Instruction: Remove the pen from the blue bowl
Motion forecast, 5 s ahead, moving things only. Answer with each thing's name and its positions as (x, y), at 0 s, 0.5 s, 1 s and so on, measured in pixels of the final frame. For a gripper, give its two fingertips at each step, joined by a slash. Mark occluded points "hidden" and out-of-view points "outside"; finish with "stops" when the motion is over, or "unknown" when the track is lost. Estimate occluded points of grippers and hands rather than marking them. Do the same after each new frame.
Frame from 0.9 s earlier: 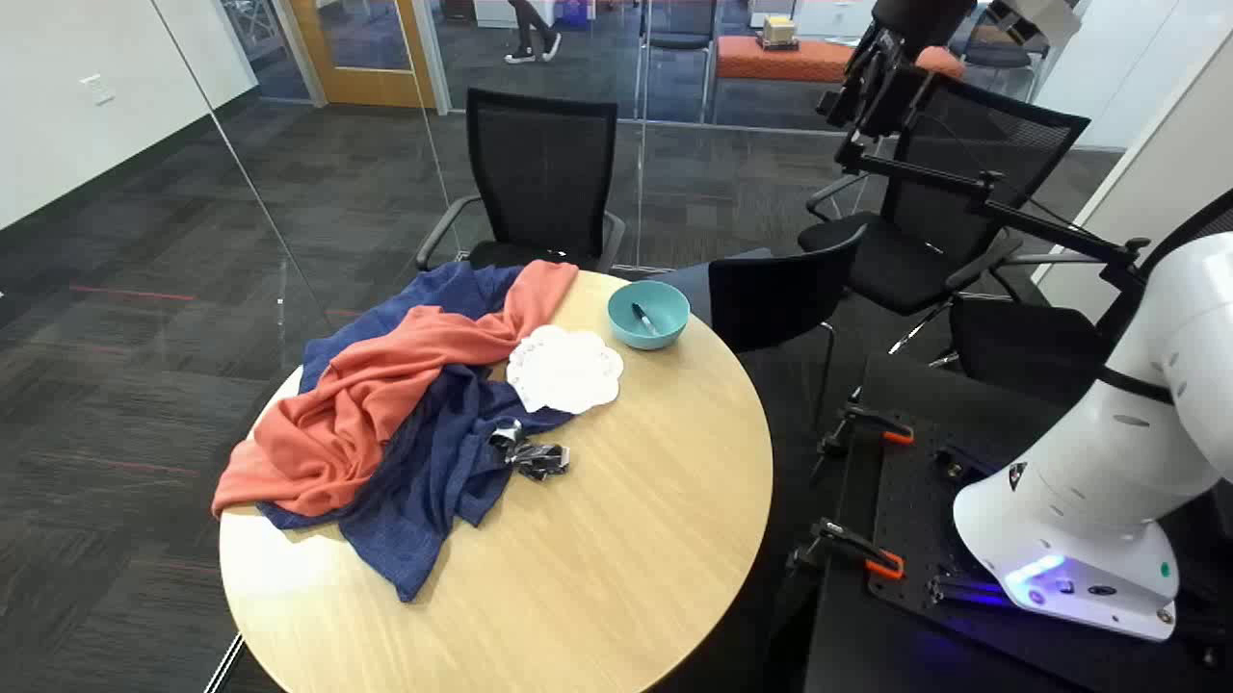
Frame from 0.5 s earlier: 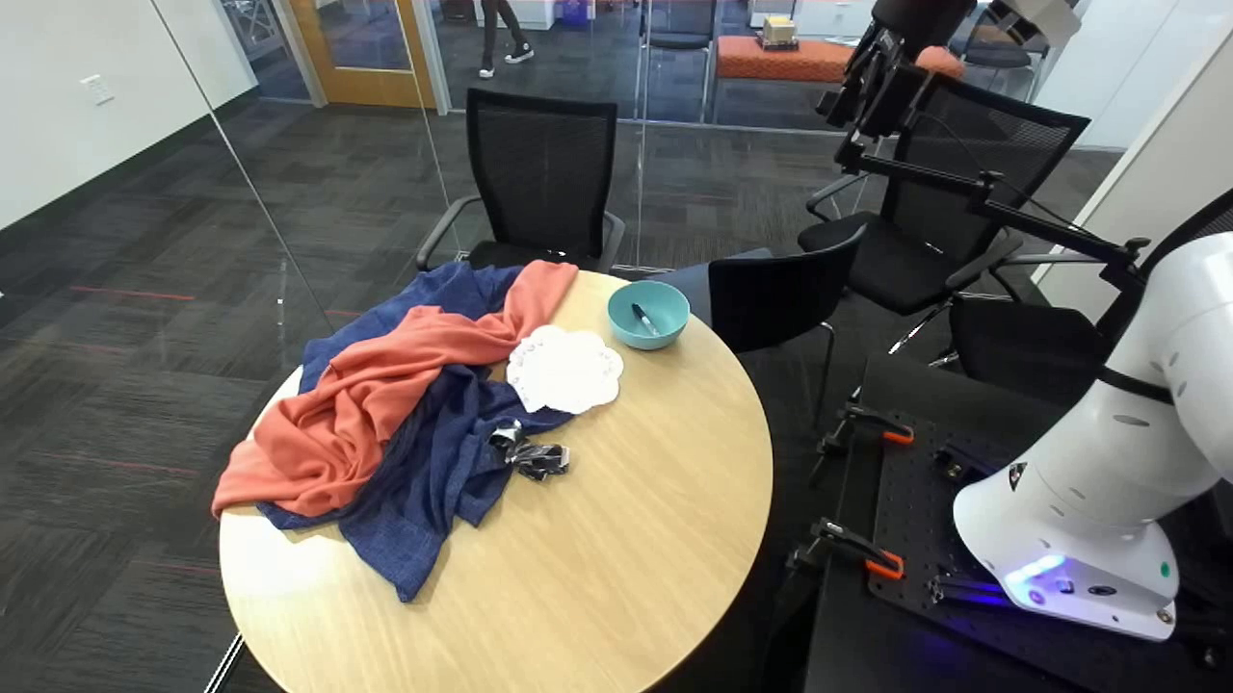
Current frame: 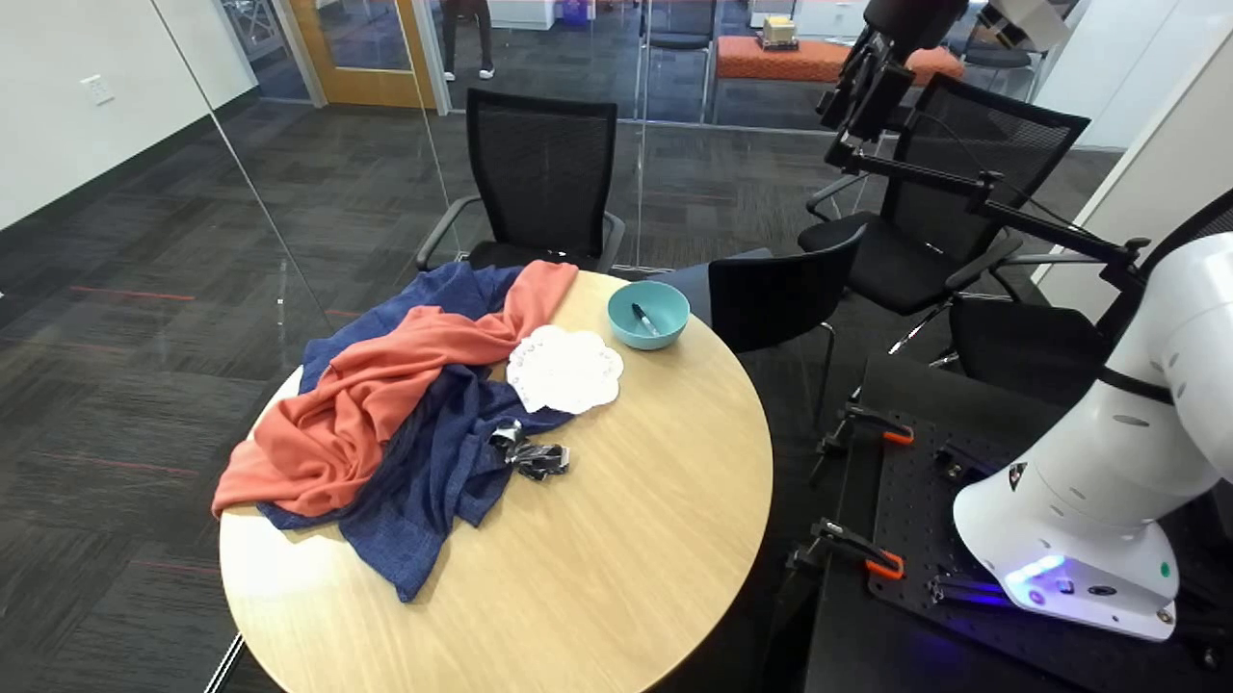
gripper: (824, 125)/(829, 161) (773, 146)/(753, 174) (731, 192)/(697, 210) (705, 235)/(666, 251) (691, 267)/(653, 281) (686, 276)/(647, 290) (680, 275)/(641, 287) (674, 292)/(637, 305) (671, 308)/(635, 322) (666, 317)/(633, 329) (654, 324)/(643, 328)

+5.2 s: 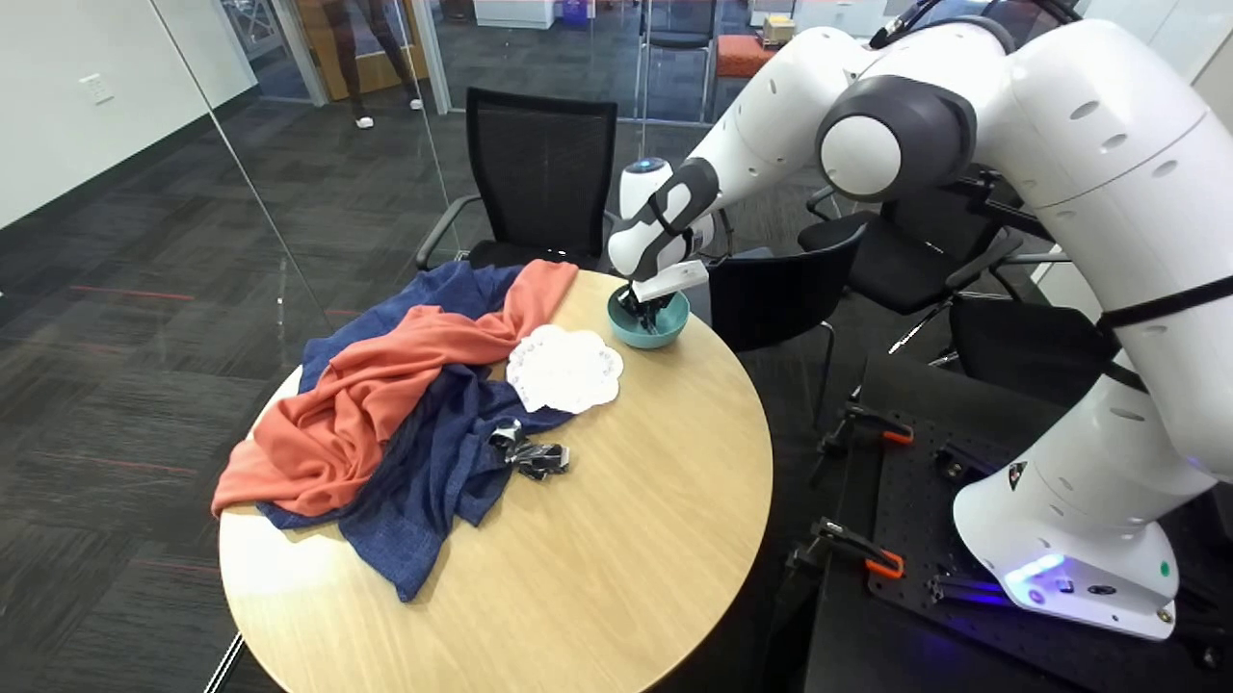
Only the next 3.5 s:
black and grey pen: (647, 320) (654, 302) (656, 300) (653, 331) (648, 376) (650, 405) (647, 427) (636, 443)
gripper: (652, 323)/(647, 325) (656, 299)/(650, 301) (660, 285)/(654, 288) (648, 325)/(642, 328) (643, 371)/(637, 374) (645, 402)/(640, 406) (654, 410)/(645, 420) (661, 398)/(634, 424)

